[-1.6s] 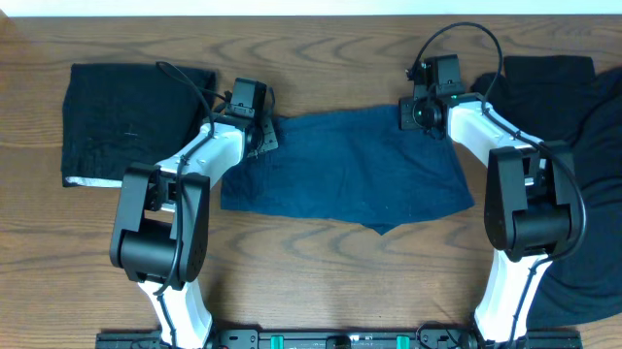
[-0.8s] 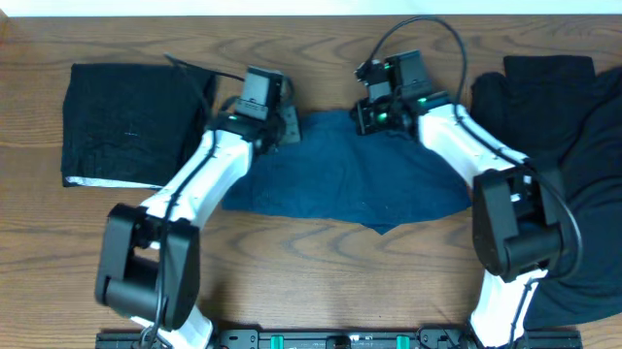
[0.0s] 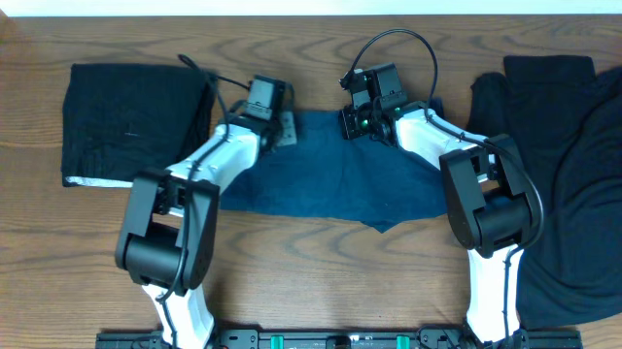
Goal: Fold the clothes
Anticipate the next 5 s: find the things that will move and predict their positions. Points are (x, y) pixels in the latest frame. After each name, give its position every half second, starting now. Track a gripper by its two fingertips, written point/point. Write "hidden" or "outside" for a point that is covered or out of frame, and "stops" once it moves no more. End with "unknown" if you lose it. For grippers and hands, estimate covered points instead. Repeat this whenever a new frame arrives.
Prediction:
robot's left gripper: (285, 121)/(286, 121) (250, 115)/(251, 115) (246, 115)/(247, 115) (242, 120)/(242, 120) (245, 151)/(246, 150) (244, 158)/(245, 158) (242, 166)/(244, 166) (219, 166)/(251, 157) (220, 161)/(253, 156) (225, 167)/(256, 162) (235, 163)/(251, 161)
robot's right gripper: (340, 120)/(340, 120) (340, 122)/(340, 122) (342, 120)/(343, 120) (415, 81)/(415, 81) (423, 117)/(423, 117) (441, 129)/(441, 129) (442, 188)/(442, 188) (439, 200)/(439, 200) stops

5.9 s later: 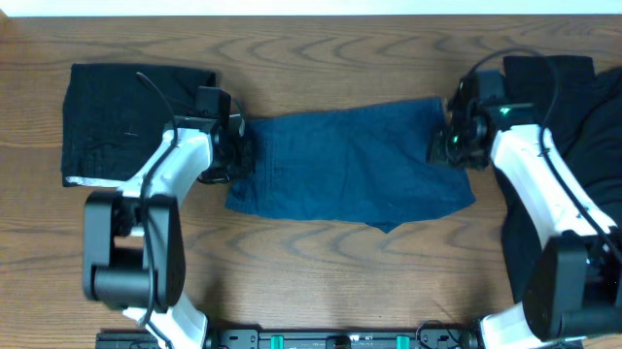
blue shorts: (351, 165) (330, 160) (325, 157) stops
robot's left gripper: (250, 164)/(251, 163) (242, 141)/(243, 140) (242, 142)/(243, 142) (259, 126)/(260, 126) (261, 123)/(262, 123) stops
robot's right gripper: (434, 158)/(434, 158) (382, 154)/(382, 154) (337, 182)/(337, 182) (321, 194)/(321, 194) (312, 197)/(312, 197) (317, 164)/(317, 164) (310, 155)/(310, 155) (315, 130)/(315, 130) (305, 116)/(305, 116) (307, 129)/(307, 129) (400, 138)/(400, 138)

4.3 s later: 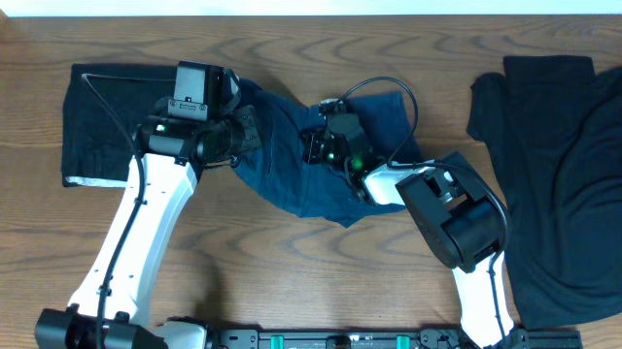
blue shorts: (326, 154) (326, 154) (328, 154) (345, 150) (352, 152) (356, 153) (359, 153) (360, 153) (362, 154) stops
robot's left gripper: (264, 122)/(265, 122) (264, 121)/(265, 121) (270, 119)/(271, 119) (306, 107)/(307, 107) (334, 112)/(335, 112) (357, 119)/(359, 119) (377, 123)/(378, 123) (385, 129)/(386, 128) (391, 128)/(393, 128) (391, 128)/(393, 127) (386, 127)/(406, 126)
robot's right gripper: (300, 133)/(300, 133) (369, 118)/(369, 118) (411, 155)/(411, 155) (407, 179)/(407, 179) (397, 183)/(397, 183) (397, 182)/(397, 182) (397, 182)/(397, 182) (397, 182)/(397, 182) (400, 185)/(400, 185) (436, 169)/(436, 169) (440, 157)/(442, 157)

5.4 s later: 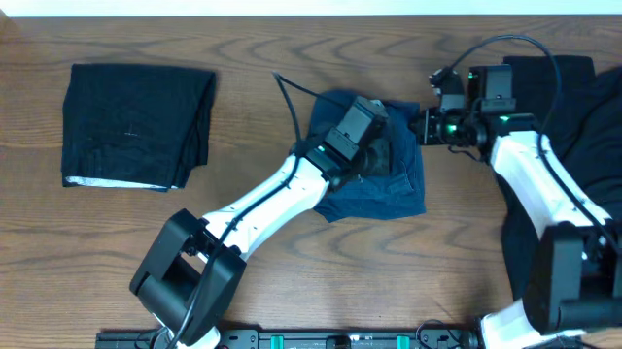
robot's left gripper: (393, 151)/(399, 151) (398, 183)/(403, 184) (411, 199)/(413, 199) (378, 136)/(379, 136) (353, 108)/(354, 108) (351, 121)/(352, 121) (345, 86)/(346, 86) (365, 99)/(365, 99) (373, 113)/(374, 113) (356, 147)/(357, 147) (362, 189)/(363, 189)
robot's right gripper: (409, 123)/(409, 123) (393, 115)/(393, 115) (391, 116)/(392, 116) (412, 132)/(412, 132) (407, 189)/(407, 189) (407, 203)/(407, 203) (407, 203)/(407, 203) (407, 203)/(407, 203) (406, 201)/(406, 201) (397, 181)/(411, 185) (438, 131)/(475, 146)

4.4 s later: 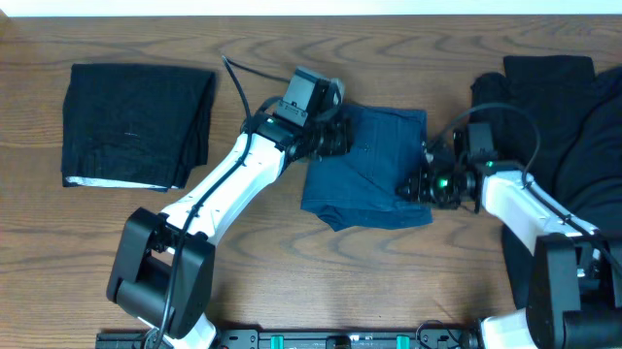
blue shorts: (367, 167) (369, 166) (370, 166) (352, 162) (322, 156) (320, 155) (320, 155) (316, 154) (308, 152) stops
robot's left gripper: (360, 136)/(361, 136) (361, 187)/(362, 187) (355, 195)/(356, 195) (327, 201)/(330, 201) (266, 137)/(285, 136) (303, 163)/(324, 163) (311, 203)/(330, 204) (289, 214)/(309, 215) (253, 192)/(273, 190) (245, 163)/(291, 155) (248, 169)/(292, 160)
robot's right gripper: (397, 191)/(409, 194) (434, 132)/(471, 146) (440, 132)/(478, 146) stops

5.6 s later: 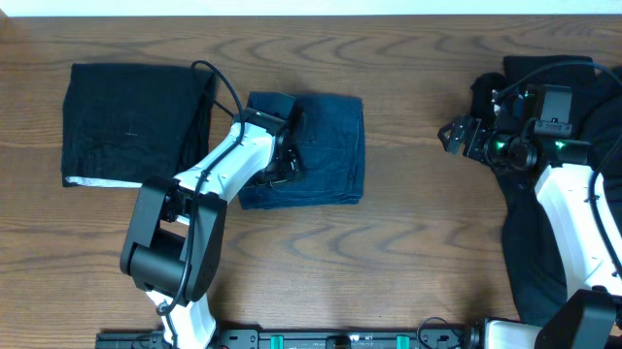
blue shorts: (303, 150) (303, 150) (303, 150) (304, 150) (304, 150) (307, 150) (310, 150) (305, 142) (298, 131) (281, 116) (239, 95)
robot's left gripper: (248, 179)/(291, 172) (244, 178)/(286, 169) (247, 187)/(288, 177) (258, 183)/(286, 176) (260, 181)/(290, 173) (266, 182)/(300, 170) (272, 182)/(299, 173) (285, 177)/(287, 176) (280, 170)/(281, 170) (253, 127)/(255, 127) (211, 100)/(212, 100)

